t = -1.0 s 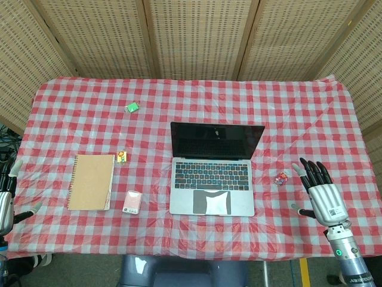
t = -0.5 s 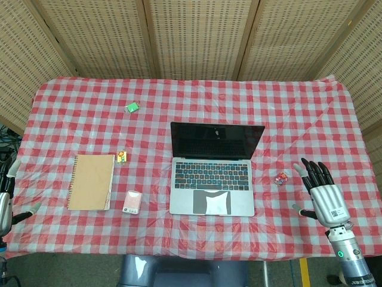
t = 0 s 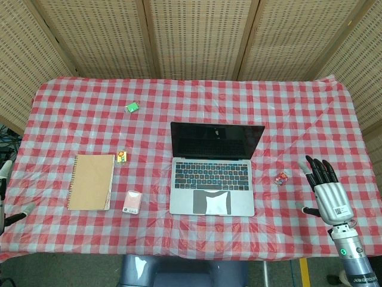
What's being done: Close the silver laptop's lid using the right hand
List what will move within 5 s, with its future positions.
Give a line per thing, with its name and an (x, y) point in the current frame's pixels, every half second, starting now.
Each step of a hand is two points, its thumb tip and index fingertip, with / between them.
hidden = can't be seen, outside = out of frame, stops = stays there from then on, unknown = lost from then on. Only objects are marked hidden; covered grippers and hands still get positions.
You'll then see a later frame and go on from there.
silver laptop: (213, 169) (213, 169) (213, 169) (213, 169) (213, 169) (213, 169) (213, 169) (213, 170) (213, 174) (212, 180) (211, 186)
right robot hand: (297, 203)/(299, 162) (289, 175)/(291, 138) (298, 126)/(288, 103) (296, 112)/(285, 106) (284, 112)/(274, 108) (265, 117)/(255, 113) (253, 122)/(245, 121) (247, 123)/(241, 126) (244, 128)/(239, 132) (240, 140)/(235, 145) (236, 158)/(231, 164)

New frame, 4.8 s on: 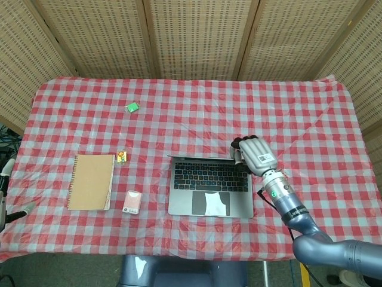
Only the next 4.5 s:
left robot hand: (34, 203)/(13, 160) (36, 204)/(16, 161) (38, 205)/(17, 161) (38, 205)/(18, 162) (38, 205)/(18, 162) (39, 206)/(20, 163) (40, 206)/(23, 163) (41, 206)/(25, 164) (42, 206)/(25, 163) (40, 206)/(22, 163)
right robot hand: (237, 151)/(232, 157) (234, 167)/(230, 174) (231, 183)/(226, 189) (229, 194)/(223, 201) (229, 200)/(224, 207) (229, 206)/(225, 213) (228, 210)/(224, 218) (228, 210)/(224, 218) (228, 211)/(225, 219) (234, 204)/(227, 205)

